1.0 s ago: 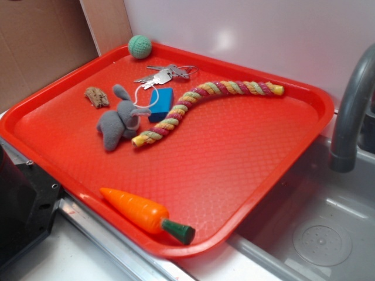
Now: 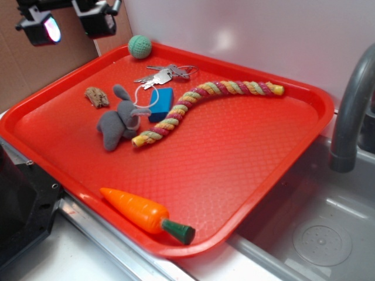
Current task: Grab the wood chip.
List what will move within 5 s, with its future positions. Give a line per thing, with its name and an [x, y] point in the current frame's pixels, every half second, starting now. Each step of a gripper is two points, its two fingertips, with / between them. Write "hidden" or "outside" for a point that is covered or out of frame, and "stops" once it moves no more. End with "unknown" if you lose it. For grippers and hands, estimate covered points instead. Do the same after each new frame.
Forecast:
brown wood chip: [97, 97] [97, 97] [97, 98] [101, 98] [104, 98] stops
robot's right gripper: [56, 44]/[100, 38] [75, 77]/[115, 67] [84, 104]/[123, 97] [89, 108]/[119, 104] [91, 89]/[103, 89] [74, 23]/[84, 25] [84, 59]/[108, 67] [84, 101]/[112, 115] [82, 106]/[110, 119] [86, 107]/[112, 119] [88, 103]/[114, 114]

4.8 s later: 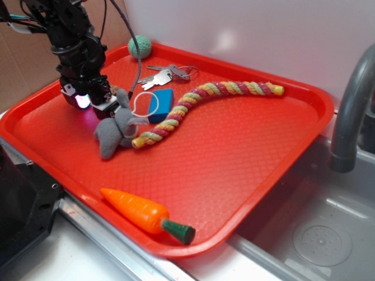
brown wood chip: [105, 98] [104, 98] [105, 98] [107, 90] [102, 93] [94, 100] [86, 107] [83, 110] [83, 110] [83, 110] [84, 97]
robot's right gripper: [86, 106]/[112, 118] [89, 99]/[116, 110] [91, 100]/[114, 110] [93, 101]/[105, 106] [84, 44]/[92, 46] [72, 16]/[84, 17] [73, 48]/[102, 55] [64, 96]/[98, 104] [62, 99]/[99, 100] [77, 102]/[111, 102] [91, 103]/[109, 103]

